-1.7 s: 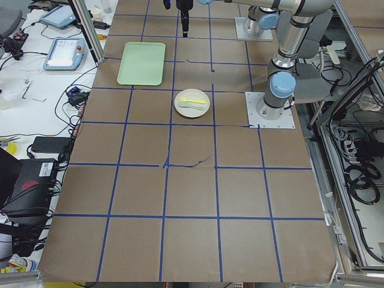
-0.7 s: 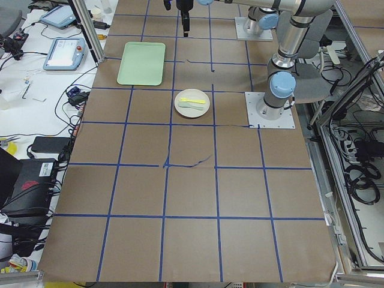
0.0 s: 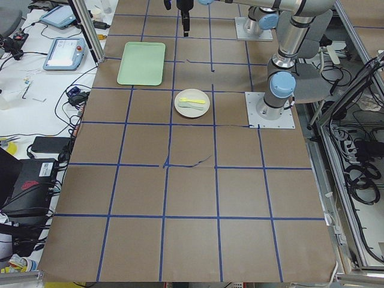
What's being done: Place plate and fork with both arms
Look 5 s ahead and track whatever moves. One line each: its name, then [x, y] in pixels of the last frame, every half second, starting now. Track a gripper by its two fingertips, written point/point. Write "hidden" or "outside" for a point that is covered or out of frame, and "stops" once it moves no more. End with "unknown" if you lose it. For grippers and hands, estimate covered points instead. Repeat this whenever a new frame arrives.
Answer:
round white plate: [192, 103] [192, 103] [192, 103] [192, 103] [192, 103] [192, 103] [192, 103] [192, 103] [189, 100] [177, 87] [166, 74]
right gripper: [186, 37]/[186, 34] [186, 37]/[186, 34] [186, 37]/[186, 34] [186, 37]/[186, 34] [185, 39]/[185, 36] [184, 57]/[184, 54] [185, 96]/[185, 93] [188, 119]/[188, 115] [188, 117]/[188, 114] [177, 106]/[177, 103] [166, 95]/[166, 93]

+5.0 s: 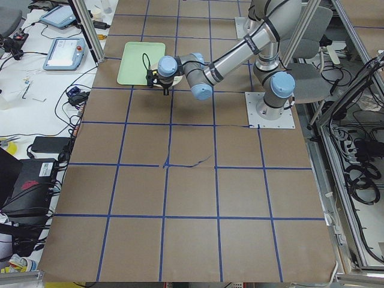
round white plate: [166, 74] [158, 70] [150, 66] [144, 62] stops
right gripper: [166, 95]/[166, 93] [157, 90]/[157, 87] [148, 84]/[148, 81] [141, 77]/[141, 75] [152, 68]/[152, 65] [164, 59]/[164, 56] [180, 55]/[180, 52] [189, 53]/[189, 50] stops

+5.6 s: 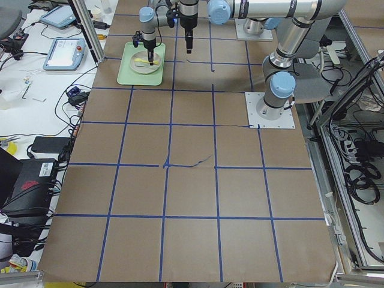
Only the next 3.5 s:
yellow plastic fork: [146, 61] [145, 56] [144, 50] [143, 45] [146, 47] [149, 49] stops
left gripper: [151, 65]/[151, 63] [150, 59]/[150, 57] [150, 53]/[150, 51] [149, 47]/[149, 46] [153, 44]/[153, 41] [155, 40]/[155, 38] outside outside

